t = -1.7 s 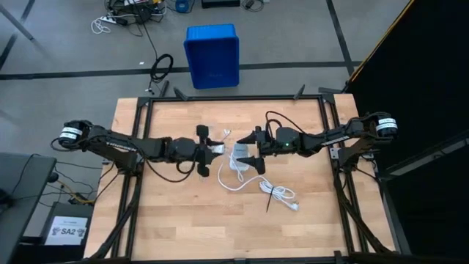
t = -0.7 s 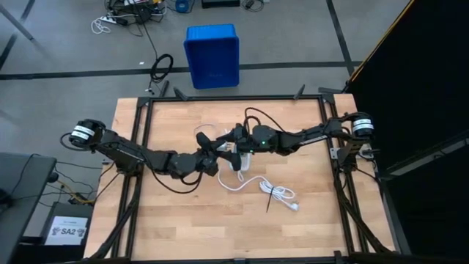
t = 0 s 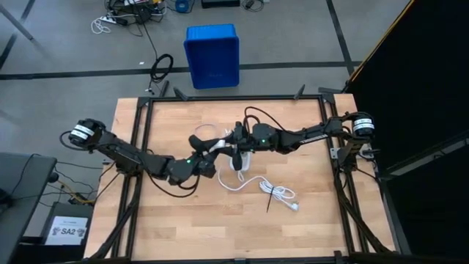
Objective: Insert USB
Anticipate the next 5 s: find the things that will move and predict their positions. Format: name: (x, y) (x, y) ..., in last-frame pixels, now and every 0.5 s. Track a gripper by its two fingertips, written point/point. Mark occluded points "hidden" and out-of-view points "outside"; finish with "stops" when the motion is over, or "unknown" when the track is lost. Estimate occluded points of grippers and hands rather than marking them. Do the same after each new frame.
robot's left gripper: (218, 140)/(220, 148) (212, 142)/(215, 151) (213, 143)/(215, 148) (215, 144)/(215, 146) (209, 145)/(209, 145) (205, 155)/(205, 155) (206, 154)/(206, 155) (208, 143)/(210, 155) (212, 137)/(215, 150) (222, 143)/(224, 155) (222, 147)/(223, 152)

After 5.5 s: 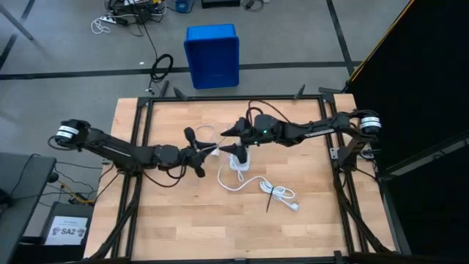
white USB charger block: (215, 150) (204, 151) stops
robot's left gripper: (216, 145)/(216, 147) (195, 138)/(195, 138) (179, 139)/(179, 139) (176, 131)/(176, 131) (162, 126)/(162, 126) (176, 135)/(176, 135) (184, 142)/(184, 142) stops
robot's right gripper: (220, 148)/(221, 136) (228, 144)/(230, 129) (262, 135)/(263, 126) (284, 131)/(284, 131) (285, 135)/(285, 135) (284, 139)/(284, 139) (284, 144)/(284, 144) (284, 143)/(284, 143) (287, 138)/(287, 138) (293, 141)/(293, 141) (291, 143)/(291, 142)

